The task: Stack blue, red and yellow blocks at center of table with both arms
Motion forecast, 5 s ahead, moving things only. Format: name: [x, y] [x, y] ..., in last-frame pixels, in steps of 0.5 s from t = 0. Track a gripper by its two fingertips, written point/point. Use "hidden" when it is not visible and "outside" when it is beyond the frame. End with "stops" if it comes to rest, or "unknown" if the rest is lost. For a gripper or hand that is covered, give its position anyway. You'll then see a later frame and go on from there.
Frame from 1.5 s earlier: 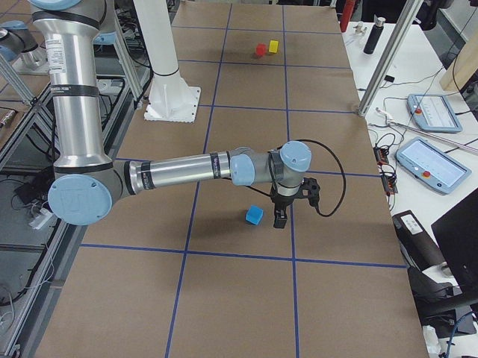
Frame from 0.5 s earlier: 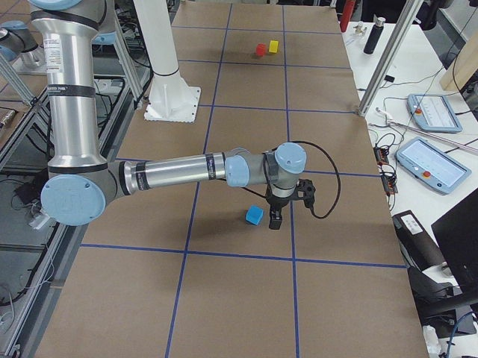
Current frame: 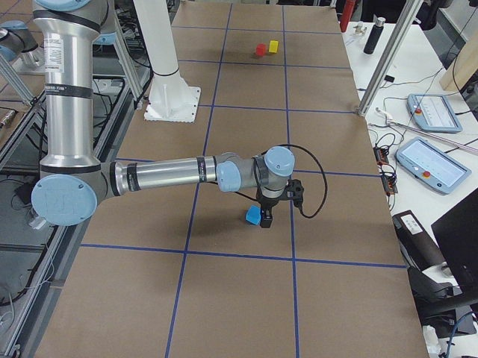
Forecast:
blue block: [255, 215] [255, 215] [255, 215] [259, 208] [266, 194] [273, 180] [274, 152] [271, 115] [269, 104] stops
robot's right gripper: [260, 201]/[260, 223] [256, 199]/[251, 219] [260, 202]/[251, 220] [259, 205]/[251, 221] [257, 209]/[252, 220] [270, 186]/[266, 196] [279, 137]/[277, 146] [271, 104]/[269, 112] [269, 98]/[268, 104] stops

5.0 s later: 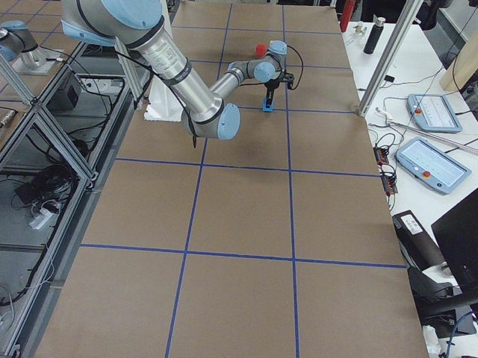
red block: [261, 50] [261, 50] [261, 50] [261, 50] [261, 50] [261, 50] [261, 50] [261, 50] [261, 50] [262, 54] [265, 62]
robot's left gripper: outside/[268, 2] outside/[268, 2] outside/[268, 2] [270, 12]/[269, 18] [264, 34]/[262, 40] [261, 39]/[257, 46] [261, 41]/[256, 48] [262, 43]/[257, 49] [263, 45]/[258, 51] [261, 47]/[259, 51] [265, 58]/[264, 63]
robot's right gripper: [268, 101]/[268, 107] [267, 101]/[267, 108] [267, 101]/[267, 108] [272, 91]/[271, 103] [274, 97]/[273, 111] [274, 102]/[273, 116] [273, 106]/[272, 120] [272, 110]/[271, 124] [272, 110]/[270, 124] [273, 111]/[271, 125] [271, 129]/[272, 144]

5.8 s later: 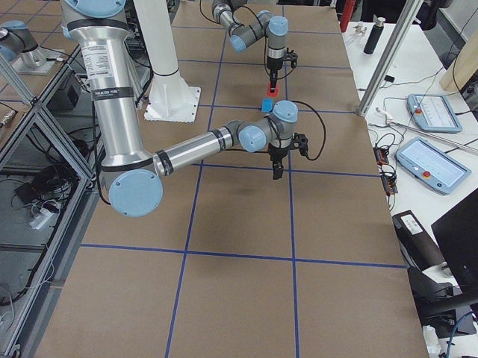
robot's left gripper: [272, 86]/[272, 92] [272, 91]/[271, 97] [269, 93]/[268, 100] [269, 93]/[268, 100] [269, 93]/[268, 100] [269, 93]/[268, 100] [269, 93]/[268, 100] [269, 93]/[268, 100] [269, 90]/[268, 101] [270, 76]/[268, 86] [278, 45]/[275, 54]

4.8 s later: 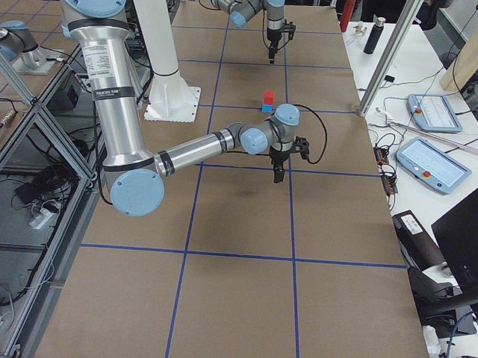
yellow block: hidden hidden [273, 46] [273, 46] [273, 46] [273, 46] [273, 46] [273, 46] [273, 47] [271, 58] [270, 69]
robot's left gripper: [275, 54]/[272, 63] [280, 34]/[276, 42] [279, 34]/[275, 42] [278, 35]/[274, 43] [277, 36]/[274, 44] [278, 39]/[277, 46] [278, 40]/[277, 47] [275, 44]/[274, 51] [273, 47]/[272, 50] [277, 47]/[277, 51] [267, 69]/[268, 74]

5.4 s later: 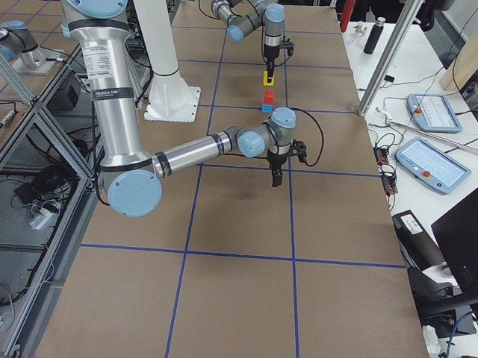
yellow block: [269, 78] [270, 83] [271, 88] stops

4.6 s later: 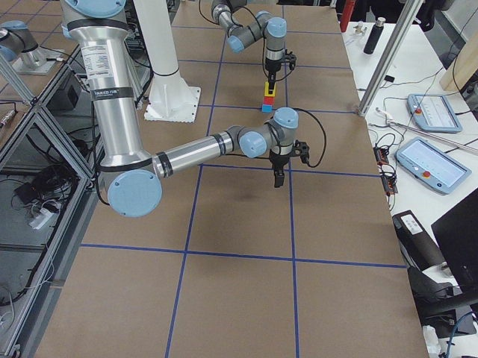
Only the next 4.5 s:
robot's left gripper: [271, 87]/[270, 93] [270, 88]/[269, 94] [270, 84]/[269, 94] [266, 66]/[263, 76] [270, 36]/[264, 44] [277, 13]/[272, 19] [280, 0]/[278, 6] outside/[276, 1] outside/[271, 1] outside/[271, 1]
robot's right gripper: [274, 169]/[277, 186] [274, 169]/[277, 186] [274, 169]/[277, 186] [274, 169]/[277, 186] [276, 171]/[278, 189] [274, 184]/[276, 206] [271, 206]/[275, 231] [275, 206]/[279, 229] [282, 199]/[286, 223] [279, 203]/[283, 226]

